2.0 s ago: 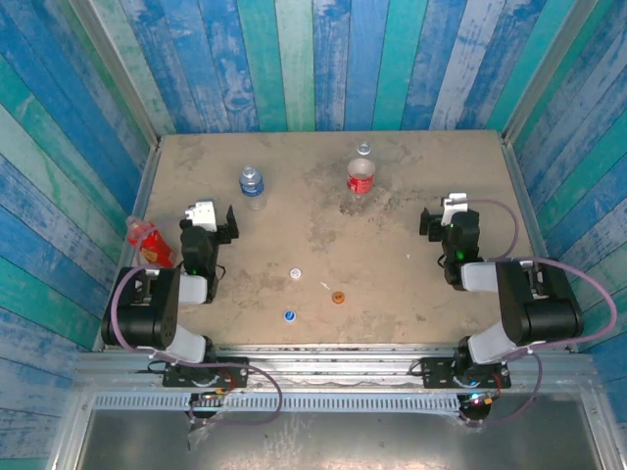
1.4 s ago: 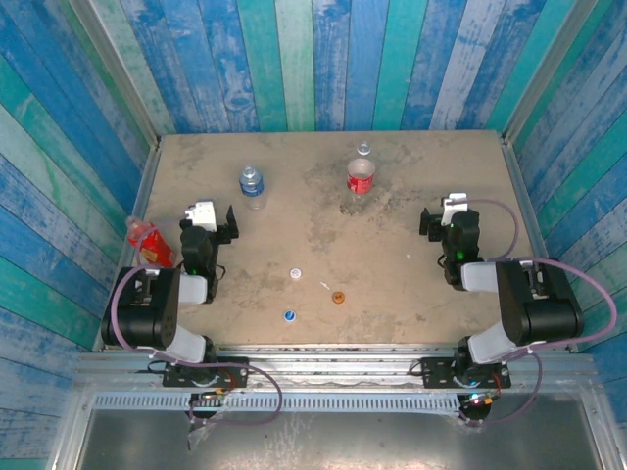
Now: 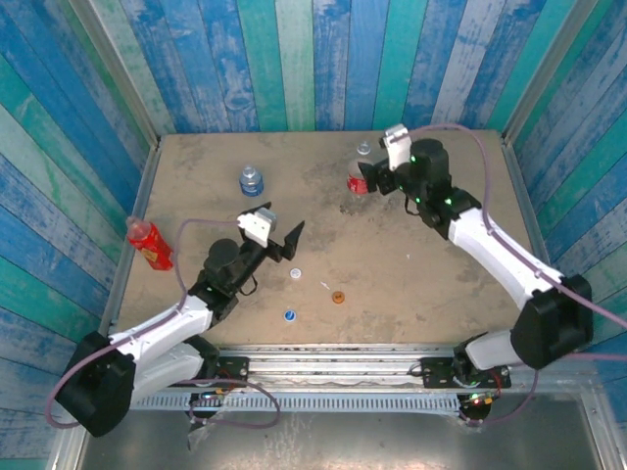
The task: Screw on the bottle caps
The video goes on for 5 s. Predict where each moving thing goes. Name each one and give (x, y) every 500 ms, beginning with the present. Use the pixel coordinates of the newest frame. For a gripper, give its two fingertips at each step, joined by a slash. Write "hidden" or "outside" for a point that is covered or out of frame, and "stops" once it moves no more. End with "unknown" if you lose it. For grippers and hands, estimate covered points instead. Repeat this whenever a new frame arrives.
clear bottle with red label: (360, 179) (360, 179) (356, 181) (345, 190) (327, 208) (314, 218) (310, 218) (307, 217) (293, 216) (280, 215) (278, 217)
robot's left gripper: (270, 204)/(301, 222) (289, 212)/(315, 235) (289, 214)/(315, 238) (294, 215)/(319, 237) (303, 202)/(329, 223) (307, 202)/(328, 217) (311, 202)/(327, 214) (299, 204)/(314, 215) (279, 199)/(296, 209) (267, 200)/(286, 210) (262, 204)/(281, 214)
robot's right gripper: (361, 165)/(394, 148) (350, 152)/(371, 141) (355, 151)/(363, 147) (334, 168)/(342, 163) (307, 192)/(314, 186) (307, 195)/(313, 188) (306, 196)/(316, 186) (320, 206)/(339, 186) (303, 279)/(312, 256) (298, 288)/(303, 273) (289, 277)/(293, 266)

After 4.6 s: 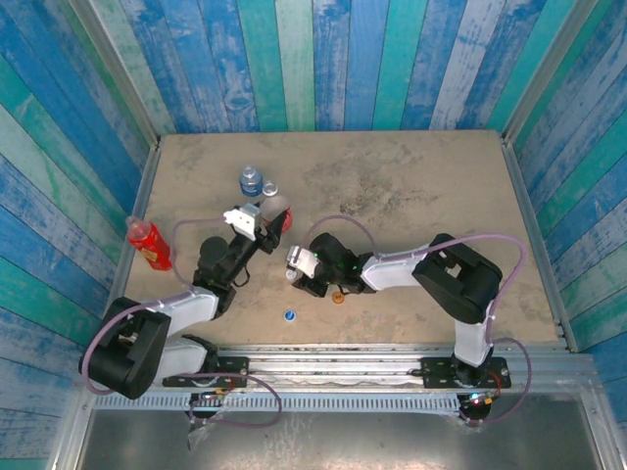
clear bottle with red label: (277, 214) (278, 217) (278, 220) (279, 223) (281, 226) (283, 229) (295, 234) (307, 239) (318, 244) stops
white bottle cap: (291, 274) (295, 270) (299, 266) (303, 262) hidden hidden hidden hidden hidden hidden hidden
robot's left gripper: (266, 202)/(285, 211) (262, 204)/(281, 214) (266, 207)/(285, 218) (267, 211)/(285, 222) (265, 212)/(284, 223) (275, 216)/(292, 227) (313, 226)/(325, 241) stops
robot's right gripper: (295, 285)/(301, 270) (289, 277)/(293, 267) (318, 264)/(325, 257) (312, 270)/(323, 256) (299, 264)/(305, 255) (325, 257)/(333, 251) (367, 248)/(377, 245) (363, 240)/(385, 235) (366, 246)/(382, 241) (367, 249)/(379, 246) (368, 250)/(378, 247)

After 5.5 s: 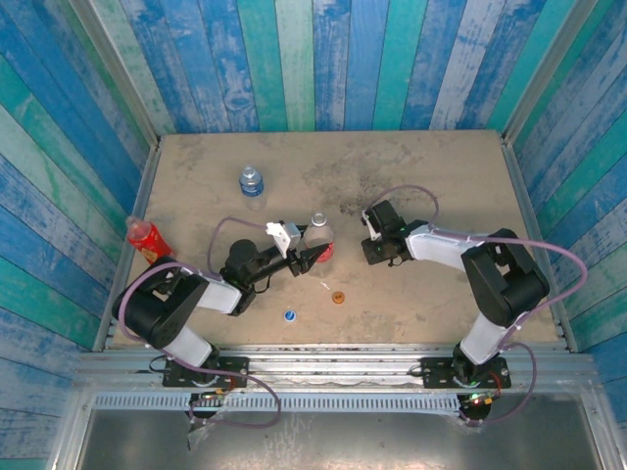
robot's right gripper: (369, 252)/(378, 249) (360, 245)/(368, 240) (344, 217)/(352, 211) (321, 217)/(329, 210) (315, 219)/(323, 212) (313, 220)/(321, 212) (315, 221)/(322, 213) (313, 219)/(321, 211) (311, 217)/(319, 210) (311, 217)/(319, 209) (313, 223)/(323, 214)

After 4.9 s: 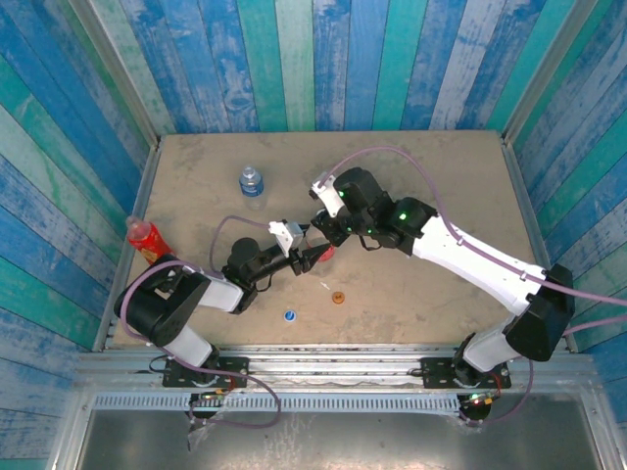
robot's right gripper: (313, 223)/(322, 214) (314, 222)/(323, 214) (314, 223)/(323, 215) (314, 224)/(323, 215) (315, 234)/(333, 216) (322, 228)/(341, 208) (324, 224)/(340, 209) (324, 219)/(336, 208) (324, 220)/(332, 212) (322, 218)/(329, 211) (318, 216)/(324, 208)

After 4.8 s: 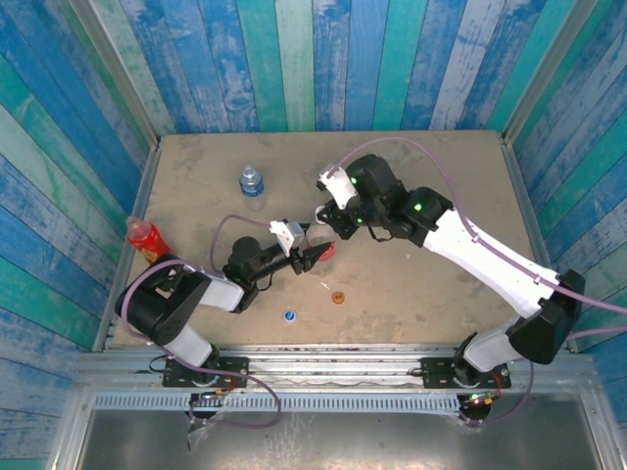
robot's right gripper: (319, 216)/(326, 209) (319, 217)/(326, 210) (320, 219)/(327, 211) (320, 219)/(326, 211) (319, 222)/(327, 213) (318, 230)/(334, 211) (327, 212)/(338, 202) (325, 213)/(333, 206) (323, 211)/(327, 208) (328, 210)/(333, 207) (330, 210)/(336, 206)

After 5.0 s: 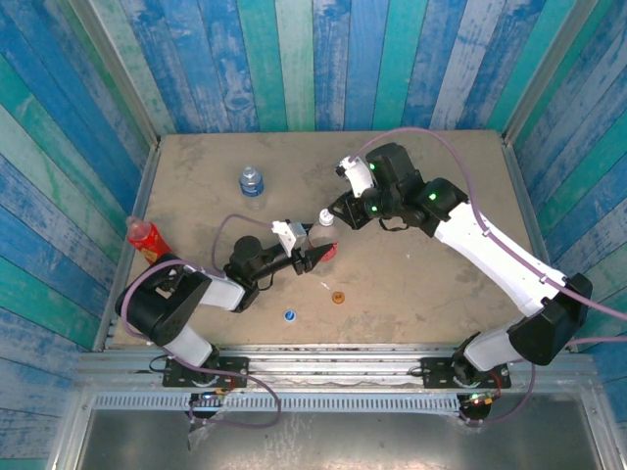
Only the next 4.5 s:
robot's right gripper: (330, 210)/(336, 206) (329, 209)/(334, 206) (326, 210)/(331, 207) (318, 217)/(332, 205) (318, 220)/(329, 207) (321, 219)/(330, 209) (322, 218)/(330, 210) (322, 217)/(330, 210) (323, 215)/(331, 209) (324, 221)/(329, 212)

